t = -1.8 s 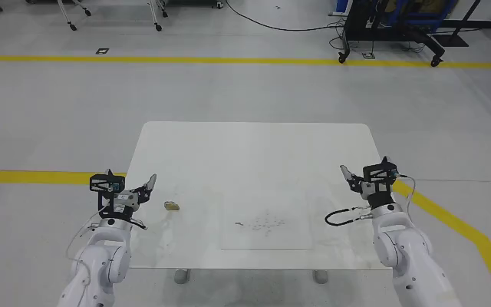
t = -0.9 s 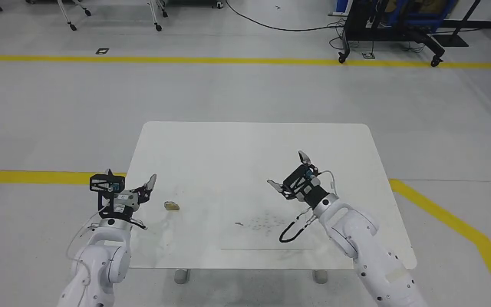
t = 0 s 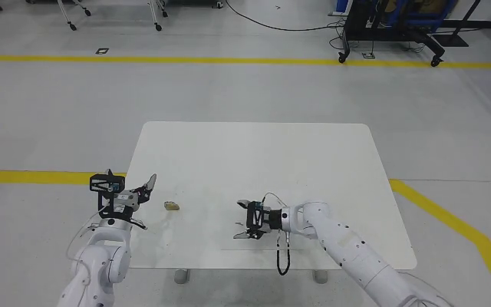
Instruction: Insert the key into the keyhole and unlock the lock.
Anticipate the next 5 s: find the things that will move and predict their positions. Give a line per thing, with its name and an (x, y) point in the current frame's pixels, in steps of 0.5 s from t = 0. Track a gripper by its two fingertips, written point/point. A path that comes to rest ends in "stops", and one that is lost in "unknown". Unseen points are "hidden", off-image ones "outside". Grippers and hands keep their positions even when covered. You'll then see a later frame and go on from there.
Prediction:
small metal key: (239, 224) (239, 224) (239, 219) (238, 215) (239, 213) (240, 212) (241, 211) (242, 210) (244, 207) (255, 197) (265, 187)
robot's left gripper: (110, 171)/(159, 177) (110, 171)/(159, 177) (110, 171)/(159, 177) (110, 171)/(159, 177) (117, 170)/(166, 179) (191, 180)/(221, 214) (205, 190)/(228, 227) (211, 189)/(234, 226) (216, 189)/(239, 224) (219, 188)/(243, 222) (216, 164)/(248, 194)
robot's right gripper: (236, 242)/(240, 202) (234, 229)/(235, 216) (236, 224)/(236, 224) (236, 215)/(236, 214) (235, 214)/(235, 213) (239, 213)/(239, 212) (241, 207)/(242, 206) (245, 206)/(245, 205) (241, 209)/(241, 209) (248, 200)/(248, 199) (272, 180)/(272, 180)

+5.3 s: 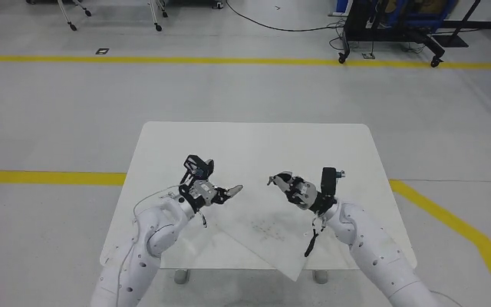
small metal key: (271, 180) (278, 168) (278, 167) (268, 174) (259, 179) (258, 179) (257, 177) (252, 175) (252, 179) (256, 201) (258, 213)
robot's left gripper: (213, 162)/(244, 190) (233, 158)/(225, 167) (242, 168)/(227, 163) (251, 182)/(250, 185) (258, 178)/(257, 178) (260, 182)/(261, 182) (258, 179)/(258, 179) (249, 171)/(249, 171) (254, 179)/(254, 179) (257, 211)/(258, 212) (258, 216)/(258, 216)
robot's right gripper: (273, 177)/(274, 177) (286, 159)/(286, 159) (285, 162)/(285, 162) (274, 168)/(274, 168) (264, 173)/(264, 173) (264, 173)/(263, 173) (263, 173)/(263, 173) (266, 171)/(264, 168) (269, 181)/(272, 166) (263, 219)/(267, 195) (262, 212)/(262, 210)

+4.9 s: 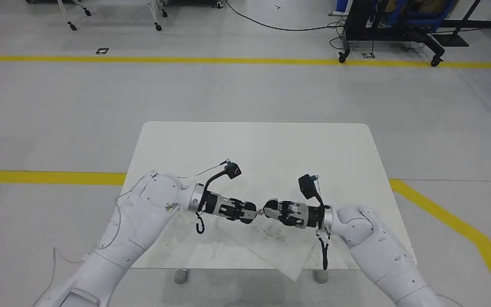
small metal key: (258, 213) (258, 215) (258, 217) (257, 219) (258, 221) (261, 216) (280, 189) (289, 177) stops
robot's left gripper: (257, 216)/(257, 216) (257, 217)/(257, 217) (257, 220)/(257, 220) (256, 220)/(256, 220) (257, 225)/(258, 225) (258, 218)/(259, 220) (243, 191)/(244, 204) (241, 187)/(243, 202) (216, 171)/(226, 210) (208, 174)/(221, 214) (163, 187)/(174, 230)
robot's right gripper: (263, 211)/(263, 209) (265, 213)/(265, 206) (266, 214)/(265, 207) (261, 226)/(260, 219) (259, 222)/(258, 221) (260, 219)/(260, 219) (289, 181)/(289, 181) stops

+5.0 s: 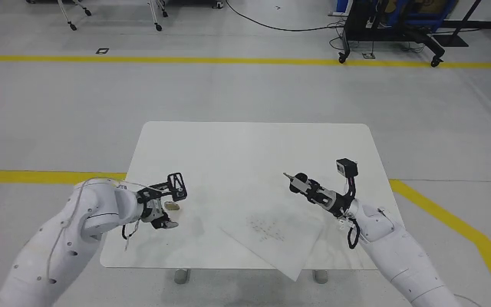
brass padlock: (172, 206) (172, 206) (172, 206) (172, 206) (174, 205) (174, 206) (175, 206) (176, 207) (177, 207) (177, 209) (197, 192)
robot's left gripper: (167, 187)/(178, 230) (164, 192)/(169, 218) (172, 195)/(174, 215) (176, 203)/(176, 204) (177, 203)/(177, 204) (177, 203)/(177, 209) (175, 207)/(175, 207) (176, 208)/(176, 208) (177, 201)/(178, 214) (178, 206)/(178, 206) (195, 182)/(195, 182)

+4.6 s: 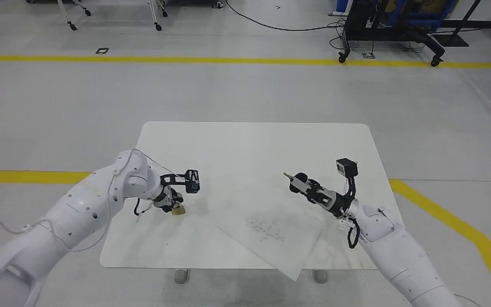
small metal key: (289, 177) (289, 177) (286, 175) (270, 167) (250, 155) (251, 157) (259, 155) (272, 155) (271, 172) (270, 181) (269, 179)
brass padlock: (177, 209) (202, 188) (218, 176) (228, 175) (242, 175) (238, 165) (236, 144) (248, 154) (254, 163) (257, 167) (258, 167)
robot's left gripper: (179, 206)/(179, 207) (201, 177)/(201, 177) (217, 174)/(217, 174) (227, 160)/(227, 160) (249, 166)/(249, 166) (247, 161)/(247, 161) (244, 141)/(244, 141) (252, 146)/(252, 145) (260, 160)/(260, 160) (263, 159)/(263, 159) (265, 161)/(265, 161)
robot's right gripper: (291, 180)/(291, 180) (291, 180)/(291, 180) (291, 180)/(291, 180) (273, 160)/(273, 160) (253, 155)/(253, 155) (253, 162)/(253, 162) (263, 157)/(263, 157) (274, 159)/(274, 159) (268, 180)/(268, 180) (266, 188)/(266, 189) (268, 182)/(268, 182)

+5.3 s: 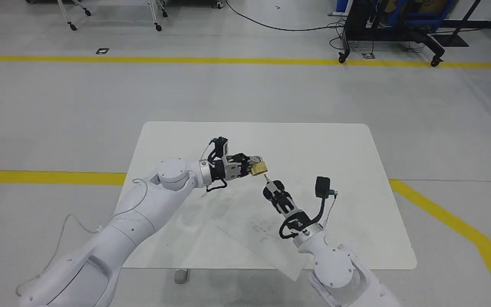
robot's left gripper: (263, 160)/(263, 159) (263, 162)/(263, 161) (263, 162)/(263, 162) (263, 162)/(263, 162) (264, 169)/(264, 169) (263, 167)/(263, 167) (262, 159)/(262, 159) stops
robot's right gripper: (268, 182)/(268, 182) (264, 183)/(264, 183) (267, 181)/(267, 181) (265, 179)/(265, 180) (269, 175)/(270, 175) (265, 181)/(265, 181) (266, 183)/(266, 184) (262, 183)/(262, 183) (262, 181)/(262, 181) (262, 179)/(262, 179) (257, 174)/(261, 183)

